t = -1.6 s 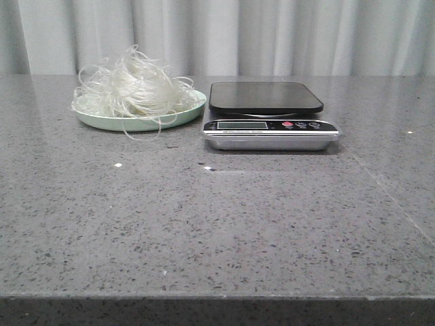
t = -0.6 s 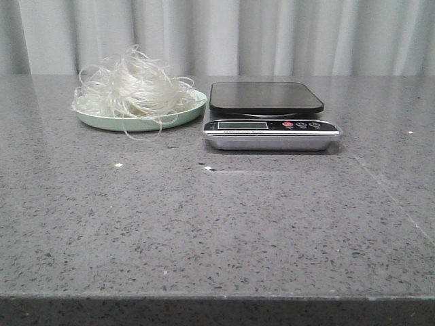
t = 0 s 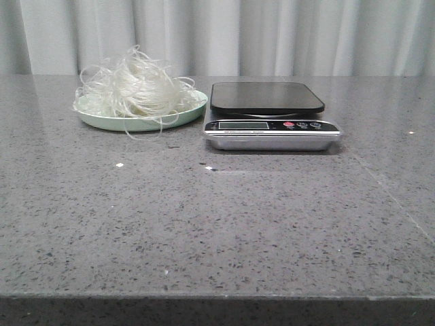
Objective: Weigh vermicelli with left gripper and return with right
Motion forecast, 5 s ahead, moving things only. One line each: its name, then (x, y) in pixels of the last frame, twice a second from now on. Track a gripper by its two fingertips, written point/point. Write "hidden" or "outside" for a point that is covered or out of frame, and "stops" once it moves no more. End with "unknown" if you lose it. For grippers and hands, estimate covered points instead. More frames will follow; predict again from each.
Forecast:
white vermicelli bundle: (135, 89) (135, 89) (135, 89) (135, 89) (169, 74) (203, 58) (238, 42) (246, 57) (248, 64) (260, 61) (268, 58)
left gripper: outside outside outside (46, 25)/(106, 24) (108, 18)/(157, 20) (170, 11)/(208, 15) (232, 4)/(259, 10) (246, 26)/(281, 35) (251, 36)/(294, 47) outside outside

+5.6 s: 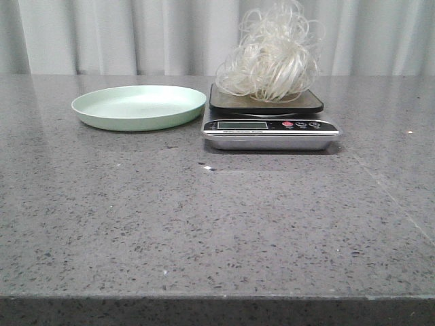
white vermicelli bundle: (272, 59) (274, 61) (276, 61) (278, 62) (279, 63) (279, 63) (280, 64) (281, 64) (277, 65) (249, 55) (169, 23)
right gripper: outside outside outside outside outside outside outside outside (262, 31)/(306, 32) (259, 50)/(292, 50) outside

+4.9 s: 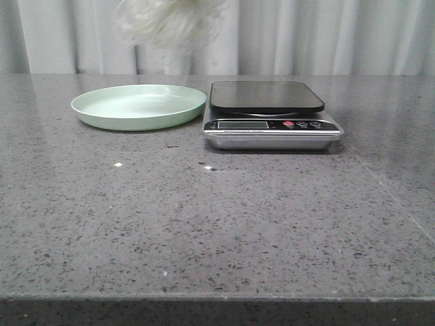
white vermicelli bundle: (173, 14) (155, 57) (145, 84) stops

